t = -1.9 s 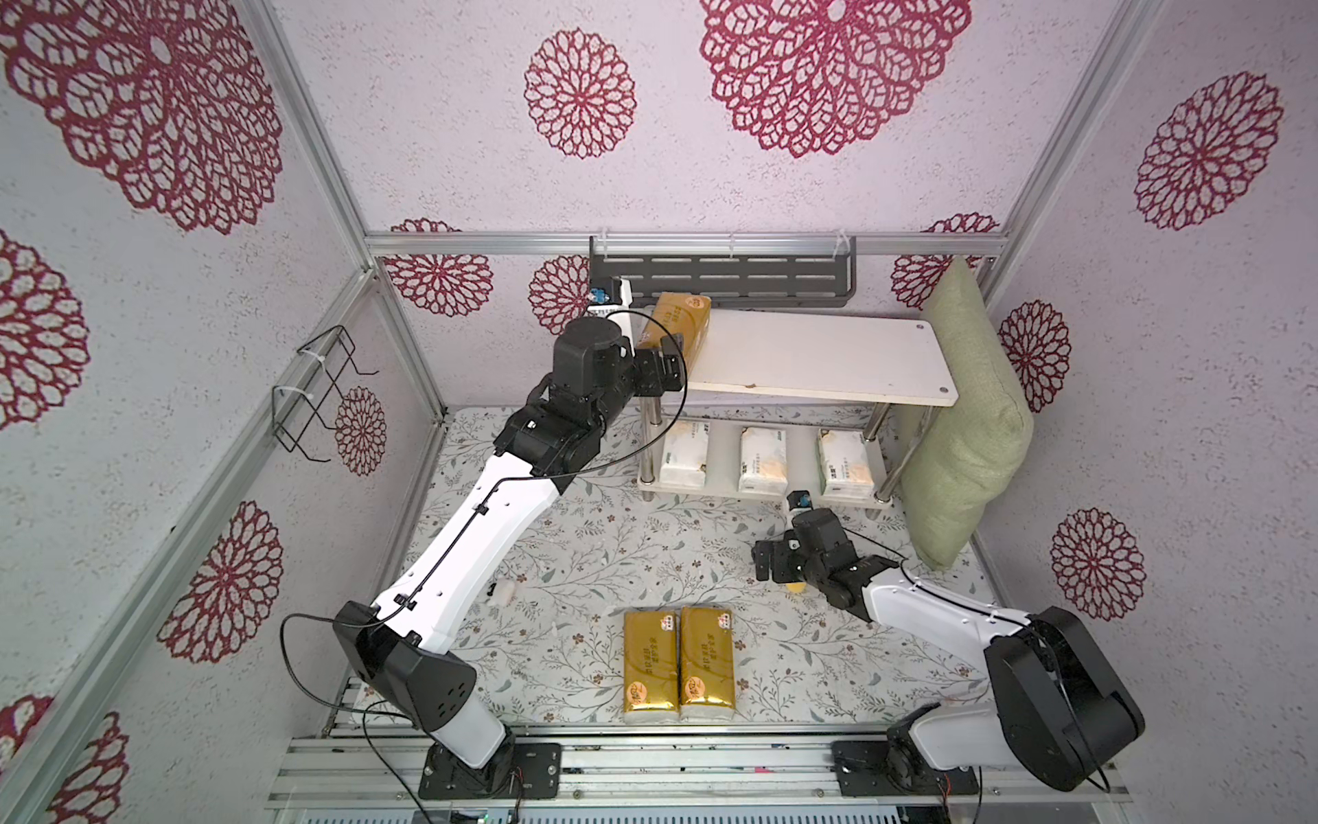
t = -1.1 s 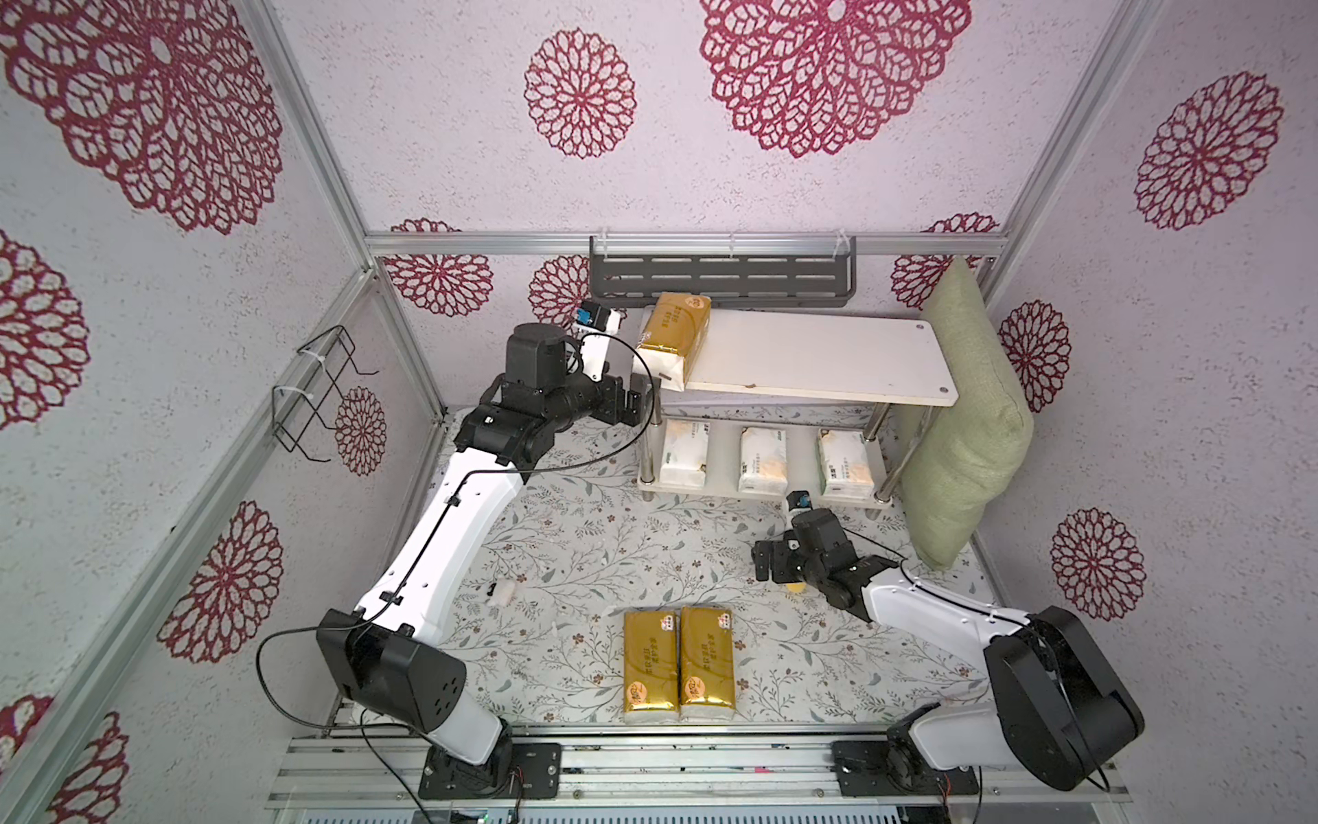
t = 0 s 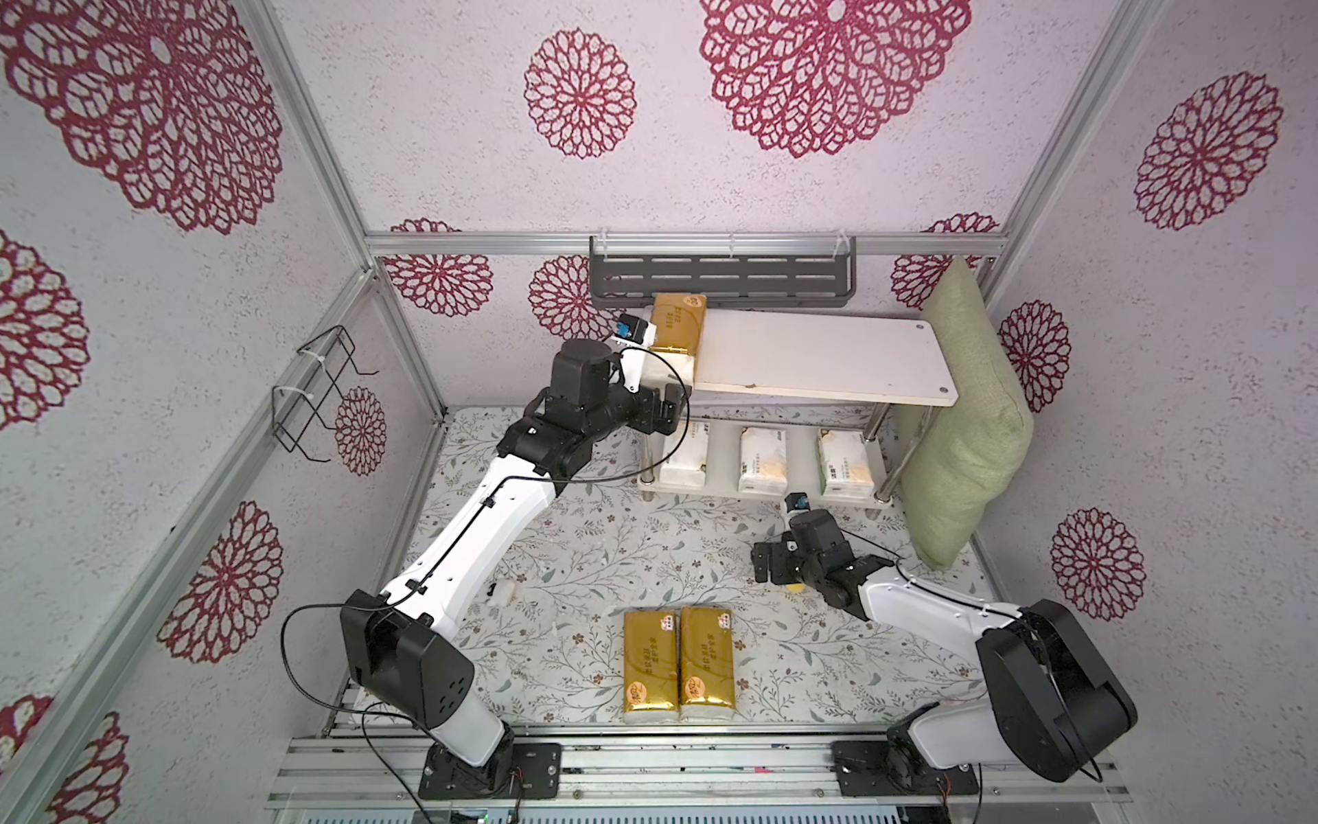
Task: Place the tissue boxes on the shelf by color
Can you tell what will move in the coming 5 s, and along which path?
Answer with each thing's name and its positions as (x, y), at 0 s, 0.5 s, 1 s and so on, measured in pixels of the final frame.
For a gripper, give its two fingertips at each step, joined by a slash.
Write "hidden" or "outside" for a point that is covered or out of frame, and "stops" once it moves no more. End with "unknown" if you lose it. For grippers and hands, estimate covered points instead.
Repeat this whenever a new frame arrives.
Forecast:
robot's left gripper: (637, 373)/(687, 389) (624, 370)/(679, 381) (542, 402)/(602, 394) (525, 480)/(576, 459) stops
robot's right gripper: (752, 556)/(799, 553) (748, 561)/(796, 556) (683, 515)/(740, 499) (632, 426)/(695, 416) (633, 390)/(700, 383) (632, 377)/(698, 371) (639, 363)/(704, 360) (633, 358)/(697, 356) (639, 350)/(702, 354) (649, 350)/(703, 354) (665, 352)/(713, 357)

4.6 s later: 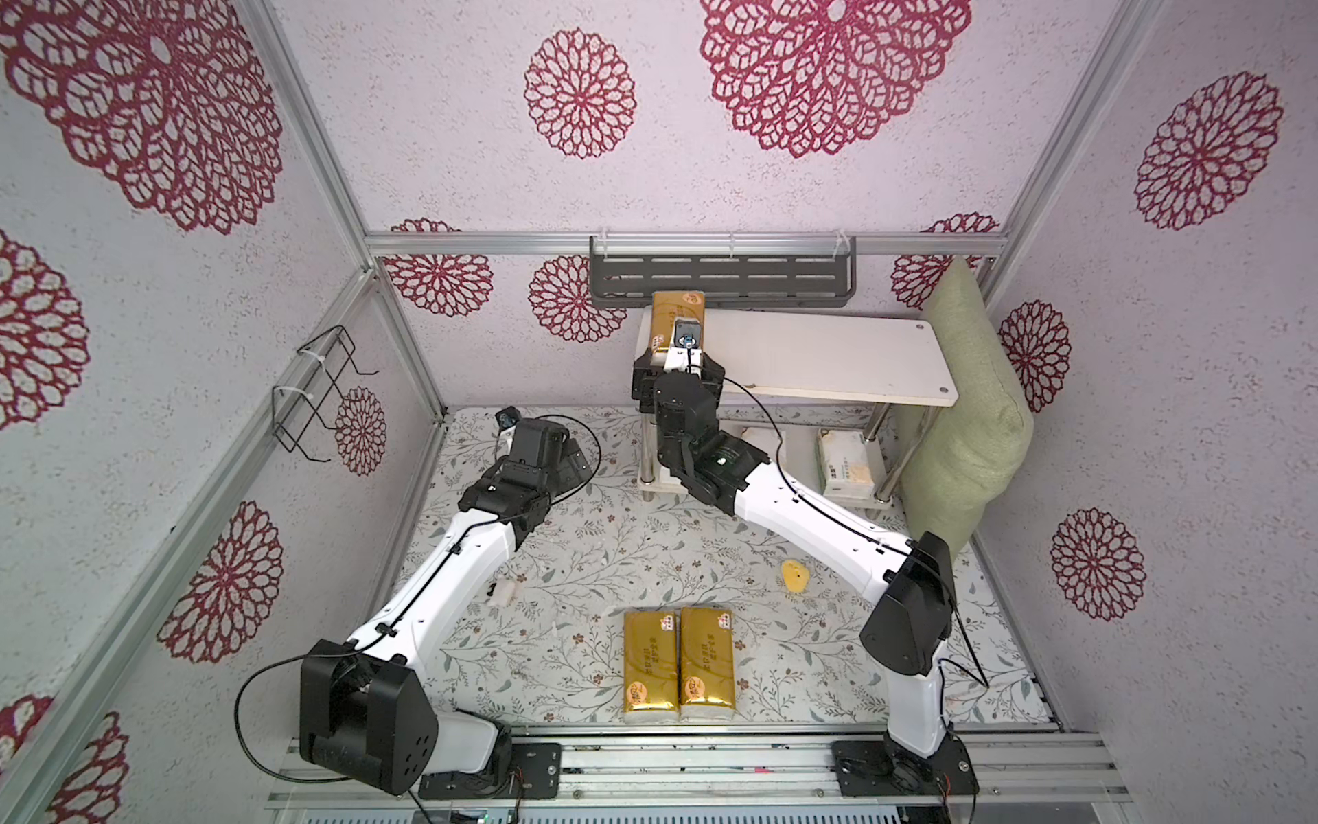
robot's left gripper: (526, 479)/(575, 456) (527, 478)/(575, 454) (528, 478)/(577, 454) (528, 480)/(577, 456) (528, 480)/(577, 456) (528, 480)/(577, 456) (528, 480)/(577, 456) (528, 480)/(577, 456) (528, 480)/(577, 456) (550, 454)/(603, 437) (585, 393)/(638, 388)
robot's right gripper: (651, 350)/(704, 355) (669, 353)/(717, 358) (671, 343)/(720, 351) (669, 341)/(718, 349) (670, 336)/(719, 345) (668, 337)/(722, 347) (666, 337)/(726, 348) (660, 339)/(720, 347) (665, 328)/(729, 336) (688, 337)/(758, 335) (723, 465)/(781, 448)

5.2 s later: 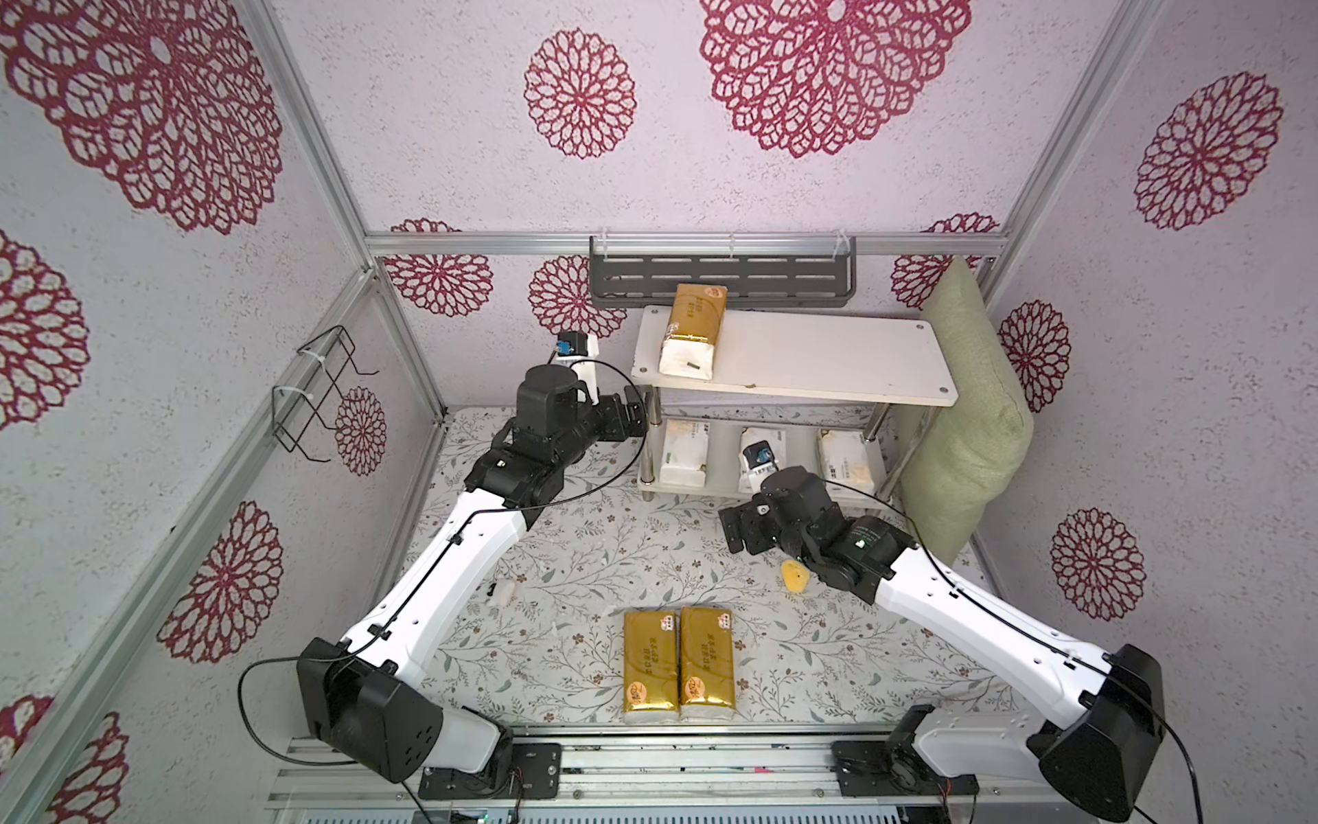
robot's left gripper: (601, 392)/(653, 390) (635, 357)/(690, 372) (645, 357)/(699, 373) (651, 358)/(703, 373) (653, 355)/(706, 369) (659, 356)/(712, 370) (651, 359)/(704, 374) (585, 374)/(647, 373) (571, 539)/(628, 529) (610, 622)/(667, 619) (619, 656)/(677, 656)
robot's right gripper: (721, 512)/(774, 493) (716, 535)/(764, 518) (718, 541)/(764, 526) (716, 540)/(761, 525) (713, 543)/(758, 528) (713, 544)/(757, 529) (713, 543)/(757, 529) (726, 536)/(773, 527) (751, 541)/(798, 537) stops

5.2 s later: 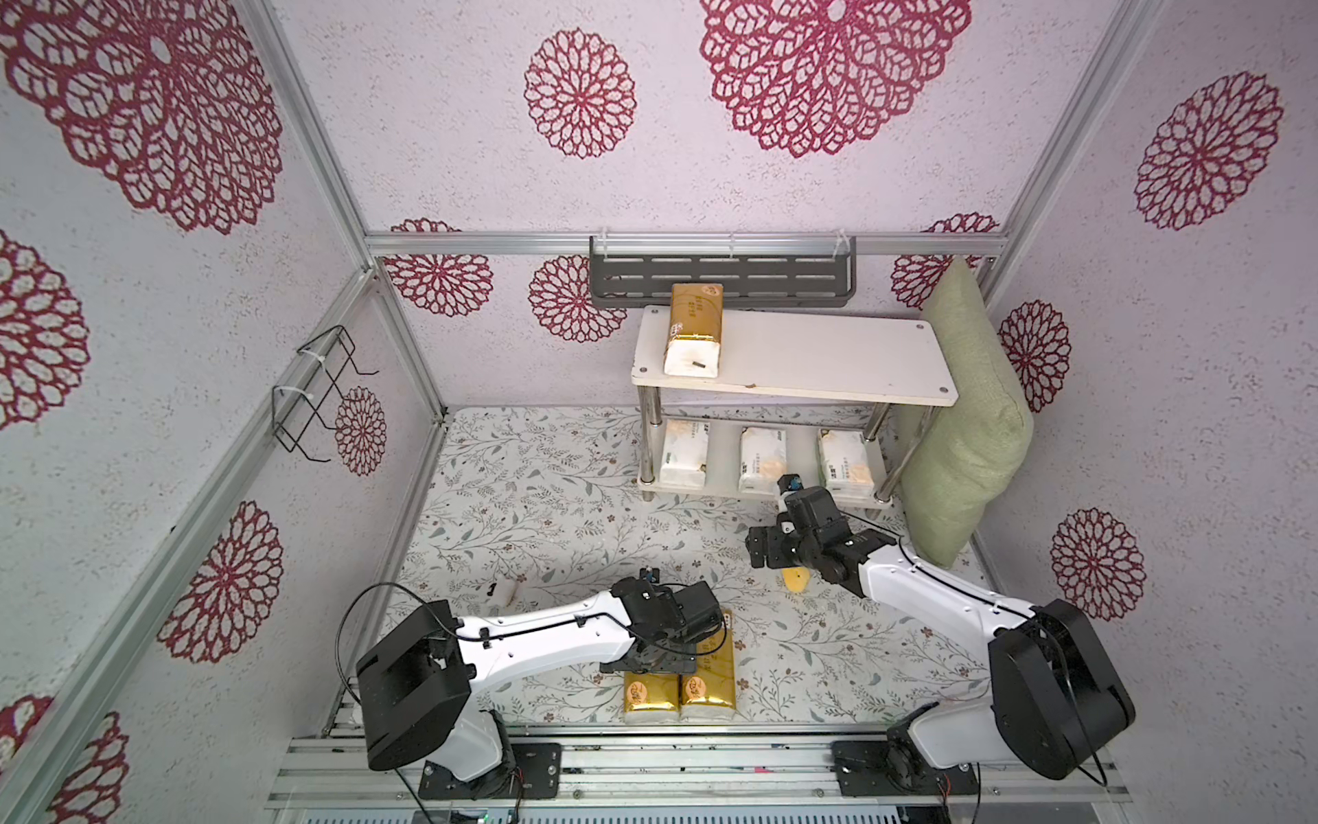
gold tissue pack: (651, 661) (632, 655) (646, 582) (657, 545) stops
robot's left gripper: (621, 659)/(679, 660) (606, 655)/(657, 654) (616, 555)/(664, 552) (633, 541)/(680, 535) (635, 549)/(681, 530) (609, 517)/(655, 490) (536, 552)/(582, 522) (510, 563)/(555, 530) stops
robot's right gripper: (748, 543)/(794, 539) (748, 546)/(794, 542) (754, 550)/(800, 546) (741, 563)/(787, 555) (736, 562)/(782, 554) (697, 568)/(742, 549) (650, 559)/(696, 538) (639, 563)/(684, 543) (641, 567)/(688, 550) (647, 579)/(693, 563) (654, 578)/(692, 564)

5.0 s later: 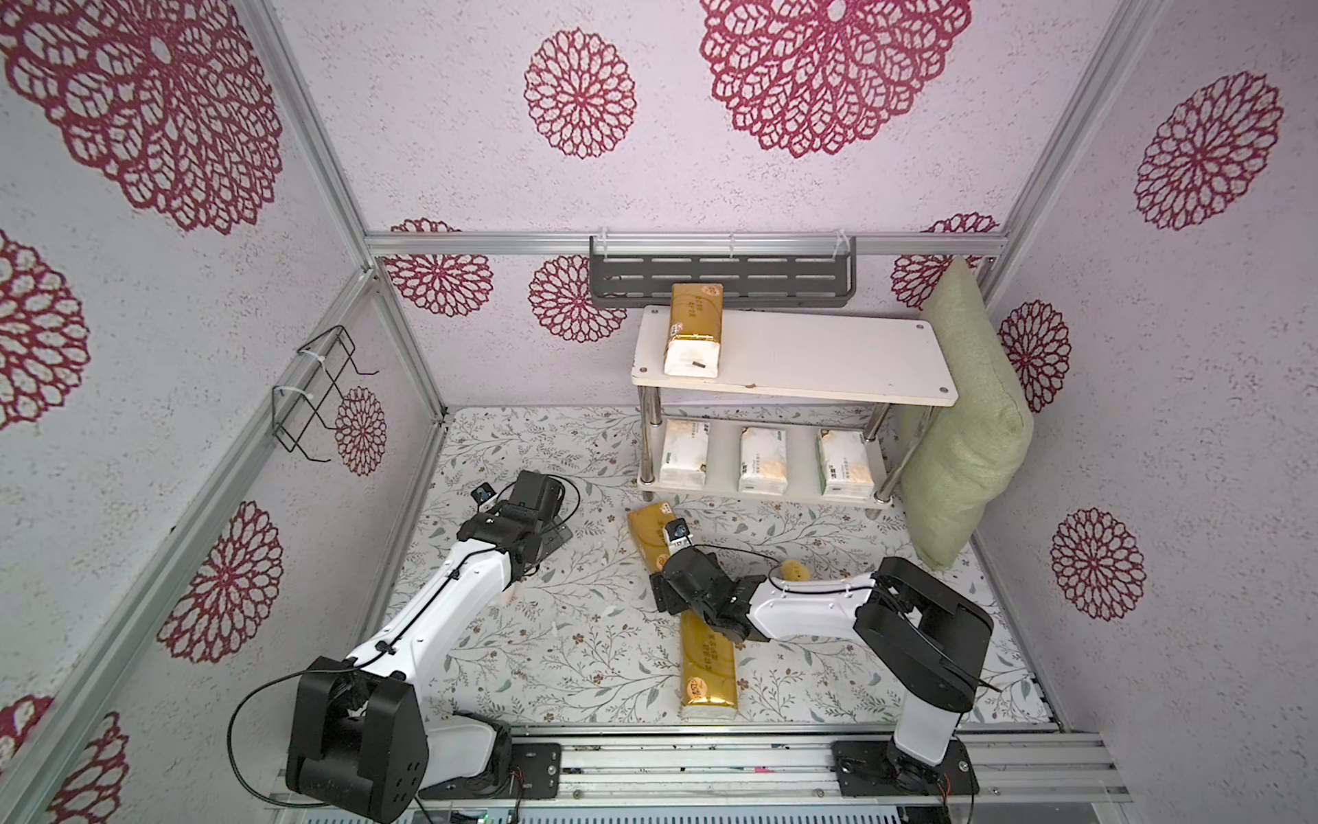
gold tissue pack: (661, 548) (661, 536) (702, 506) (770, 464) (804, 391) (806, 332) (797, 329) stops
robot's right gripper: (654, 578)/(692, 564) (656, 568)/(689, 550) (678, 538)/(712, 518) (761, 503)/(800, 488) (817, 430)/(862, 427) (773, 346)/(814, 351) (778, 356)/(818, 361) (773, 358)/(816, 364) (769, 355)/(819, 362) stops

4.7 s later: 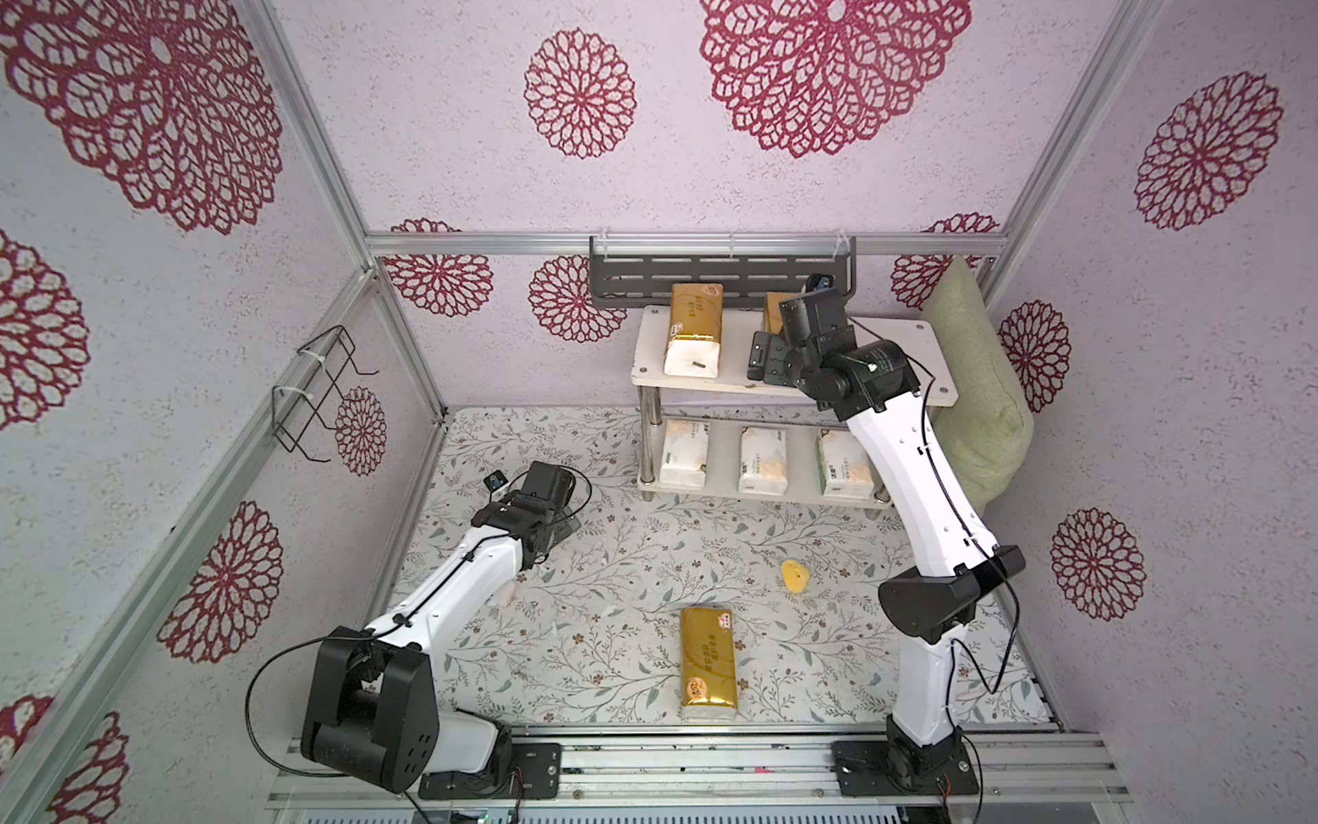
gold tissue pack: (706, 659) (706, 659) (706, 659) (706, 659) (706, 659) (706, 659) (706, 659) (706, 659) (706, 659) (694, 657) (661, 612)
robot's left gripper: (514, 552)/(559, 520) (514, 552)/(558, 520) (513, 553)/(558, 521) (512, 552)/(557, 521) (524, 544)/(572, 517) (604, 583)/(658, 569) (668, 609)/(726, 614) (687, 626)/(745, 637) (680, 637)/(737, 651) (674, 644)/(725, 656) (633, 603)/(679, 590)
robot's right gripper: (763, 352)/(823, 360) (762, 347)/(823, 356) (768, 334)/(830, 345) (774, 320)/(838, 331) (790, 357)/(856, 366) (790, 480)/(849, 482) (774, 523)/(828, 526) (783, 527)/(835, 534) (781, 528)/(832, 535) (779, 533)/(829, 539) (774, 541)/(823, 546)

